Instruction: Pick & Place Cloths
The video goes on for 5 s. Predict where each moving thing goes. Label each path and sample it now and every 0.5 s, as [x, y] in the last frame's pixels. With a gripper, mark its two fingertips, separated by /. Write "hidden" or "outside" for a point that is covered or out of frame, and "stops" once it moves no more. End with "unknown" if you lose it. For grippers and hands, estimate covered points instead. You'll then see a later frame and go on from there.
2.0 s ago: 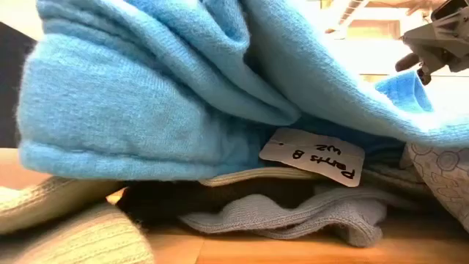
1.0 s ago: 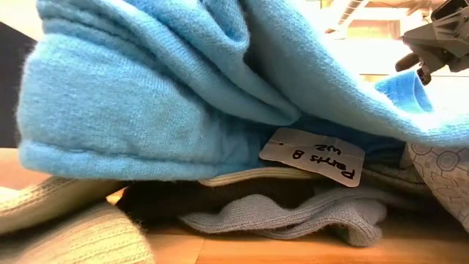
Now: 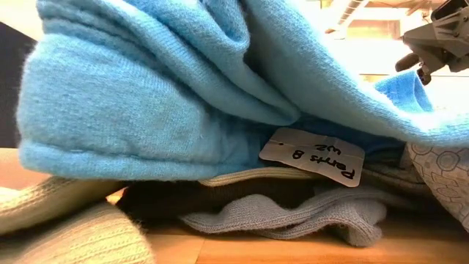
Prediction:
robot's left gripper: [135, 47]/[135, 46] [135, 45]/[135, 44] [135, 44]/[135, 44] [135, 41]/[135, 41] outside outside outside outside outside outside [122, 13]/outside
robot's right gripper: [405, 36]/[402, 38] [405, 36]/[402, 38] [405, 36]/[402, 38] [405, 36]/[402, 38] [405, 36]/[402, 38] [405, 36]/[402, 38] outside/[405, 3] outside outside outside [238, 60]/[252, 68]

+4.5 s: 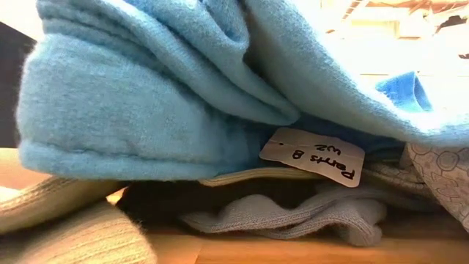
white and green patterned cloth: hidden hidden hidden hidden hidden [339, 55] [339, 49] [334, 42] [348, 50] [353, 81] hidden
robot's left gripper: outside [122, 13]/outside [124, 51]/[120, 38] [125, 54]/[120, 41] [126, 62]/[123, 50] [128, 61]/[125, 49] stops
robot's right gripper: outside [238, 60]/[252, 68] [259, 111]/[269, 111] [265, 140]/[265, 140] [248, 9]/[248, 9] outside outside outside outside [360, 26]/[360, 26] [358, 125]/[358, 125]

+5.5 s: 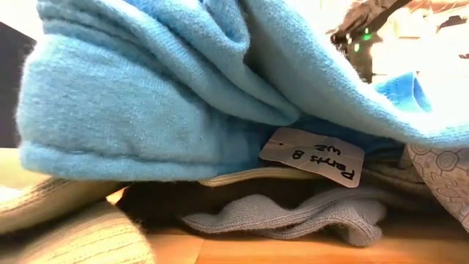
robot's left gripper: [128, 58]/[126, 45] [129, 60]/[127, 45] [129, 61]/[127, 44] [129, 60]/[127, 44] [129, 59]/[127, 43] [130, 58]/[127, 40] [130, 59]/[128, 41] [133, 24]/[131, 7] outside [267, 62]/[274, 49] [279, 94]/[284, 85]
robot's right gripper: [350, 136]/[353, 135] [303, 79]/[321, 86] [311, 120]/[331, 120] [346, 109]/[347, 109] [324, 88]/[327, 88] [316, 120]/[330, 118] [328, 142]/[330, 142] [364, 104]/[364, 104] [362, 128]/[362, 128] [362, 132]/[362, 132] [358, 131]/[358, 131]

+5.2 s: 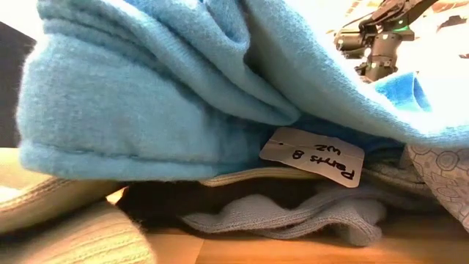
robot's left gripper: [279, 97]/[287, 91] [294, 98]/[302, 92] [294, 105]/[295, 104] [304, 35]/[304, 35] [310, 13]/[310, 13] [276, 37]/[276, 37] [226, 13]/[227, 10] [218, 18]/[220, 14] stops
robot's right gripper: [358, 131]/[358, 131] [357, 131]/[357, 131] [356, 124]/[356, 124] [341, 64]/[345, 69] [321, 38]/[324, 50] [313, 61]/[306, 71] [295, 114]/[292, 107] [298, 77]/[298, 77] [379, 85]/[379, 85] [357, 155]/[357, 155] [356, 155]/[358, 155]

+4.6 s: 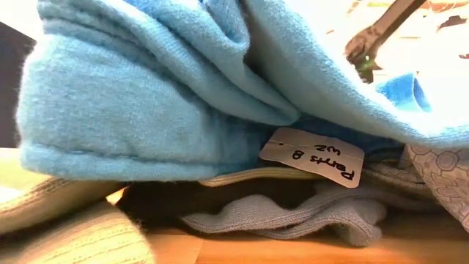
robot's left gripper: [219, 16]/[220, 13] [219, 16]/[220, 13] [219, 16]/[220, 13] [219, 17]/[220, 13] [216, 29]/[218, 26] [216, 29]/[218, 26] [216, 29]/[218, 26] [234, 1]/outside [278, 37]/[280, 33] [286, 90]/[287, 89] [292, 106]/[292, 106]
robot's right gripper: [358, 161]/[358, 161] [349, 144]/[351, 144] [330, 84]/[337, 93] [347, 143]/[351, 145] [376, 175]/[377, 175] [362, 127]/[363, 127] [337, 102]/[340, 103] [356, 123]/[359, 125] [368, 170]/[371, 171] [352, 170]/[356, 171] [346, 172]/[349, 173]

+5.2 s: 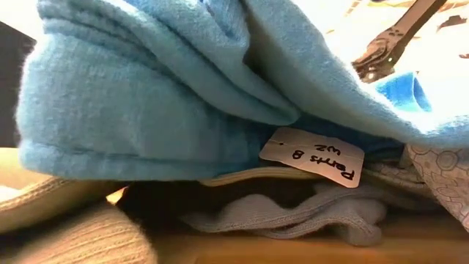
robot's left gripper: [290, 113]/[290, 113] [299, 106]/[299, 106] [277, 67]/[277, 67] [229, 7]/[229, 7] [210, 20]/[210, 20] [212, 18]/[212, 18] [212, 18]/[212, 18] [210, 19]/[214, 14] outside outside outside
robot's right gripper: [342, 160]/[346, 161] [344, 134]/[348, 135] [304, 96]/[312, 101] [301, 109]/[308, 110] [326, 108]/[326, 108] [355, 163]/[355, 163] [355, 162]/[356, 162] [344, 116]/[355, 119] [366, 76]/[373, 89] [449, 70]/[458, 87] [445, 184]/[460, 174]

